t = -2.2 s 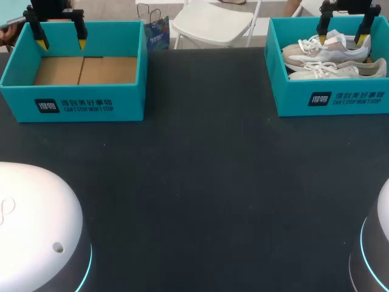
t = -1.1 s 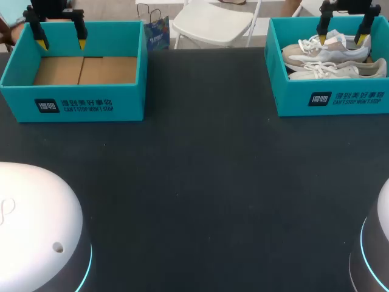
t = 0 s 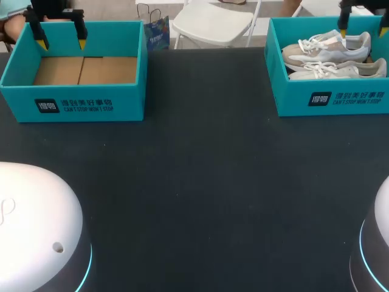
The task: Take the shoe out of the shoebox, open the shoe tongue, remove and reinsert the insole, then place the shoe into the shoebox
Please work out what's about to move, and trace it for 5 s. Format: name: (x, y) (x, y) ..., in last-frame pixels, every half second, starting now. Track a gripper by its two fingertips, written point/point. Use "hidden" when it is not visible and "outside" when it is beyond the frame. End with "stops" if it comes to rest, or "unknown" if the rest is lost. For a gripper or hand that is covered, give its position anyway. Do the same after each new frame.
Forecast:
white sneaker: (337, 75) (337, 75) (337, 75) (337, 75) (337, 75) (337, 75) (339, 73) (344, 60) (349, 41) (355, 23) (348, 25)
robot's right gripper: (343, 40)/(375, 38) (359, 52)/outside (360, 50)/outside (368, 62)/outside (374, 68)/(387, 67) (374, 75)/(387, 74) (379, 78)/(384, 78) outside outside outside outside

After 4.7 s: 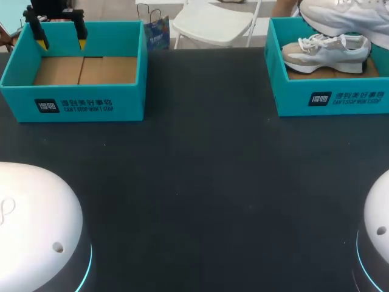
white sneaker: (357, 16) (342, 30) (317, 69) (311, 83) (311, 83) (290, 96) (263, 123) (244, 143) (230, 165) (209, 185) (198, 189)
robot's right gripper: outside outside (383, 74)/(388, 73) (377, 89)/(382, 88) (378, 90)/(383, 88) (357, 99)/(362, 98) (326, 132)/(331, 131) (307, 152)/(312, 151) (300, 157)/(304, 155) (269, 181)/(273, 179) (257, 190)/(260, 189)

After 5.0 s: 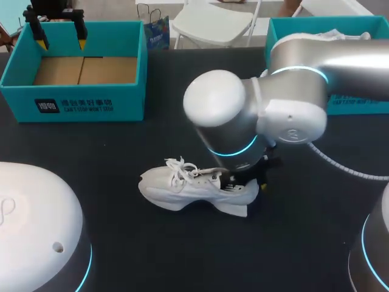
robot's right gripper: (257, 190)/(260, 189) (245, 194)/(255, 191) (238, 190)/(270, 175) (249, 180)/(275, 155) (265, 174)/(277, 144) (268, 174)/(280, 145) (266, 177)/(266, 146) (269, 175)/(267, 145) (279, 170)/(272, 140) (313, 185)/(304, 155) (321, 204)/(312, 173)

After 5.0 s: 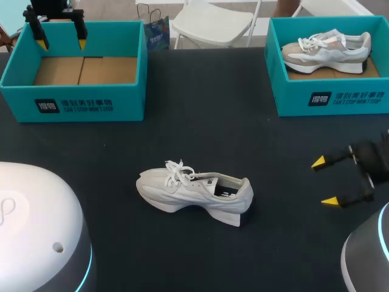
white sneaker: (195, 193) (195, 193) (195, 193) (195, 193) (195, 193) (195, 193) (195, 193) (195, 193) (194, 192) (199, 184) (206, 174)
robot's right gripper: (321, 204)/(312, 173) (322, 203)/(313, 172) (322, 203)/(313, 172) (320, 202)/(312, 171) (286, 209)/(287, 179) (266, 218)/(273, 190) (245, 221)/(255, 193) (230, 217)/(241, 190) (225, 218)/(234, 194) (232, 205)/(239, 180) (238, 197)/(246, 172)

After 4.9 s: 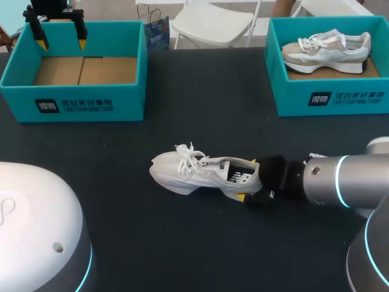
robot's right gripper: (238, 196)/(246, 171) (237, 199)/(246, 175) (237, 192)/(243, 167) (239, 187)/(241, 162) (243, 188)/(245, 164) (244, 192)/(247, 166) (253, 187)/(254, 161) (261, 183)/(261, 157) stops

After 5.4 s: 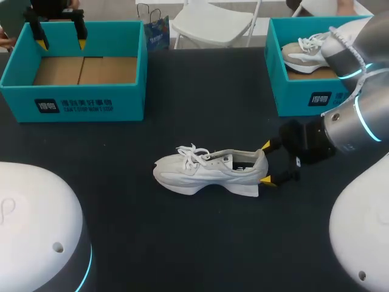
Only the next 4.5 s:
robot's left gripper: (50, 51)/(81, 50) (50, 51)/(81, 50) (50, 51)/(81, 50) (50, 51)/(81, 50) (50, 51)/(81, 50) (57, 55)/(89, 49) (98, 82)/(132, 74) (139, 109)/(173, 102) (150, 117)/(184, 111) (188, 138)/(222, 133)
robot's right gripper: (262, 183)/(262, 156) (259, 185)/(259, 159) (255, 190)/(256, 164) (247, 193)/(250, 168) stops

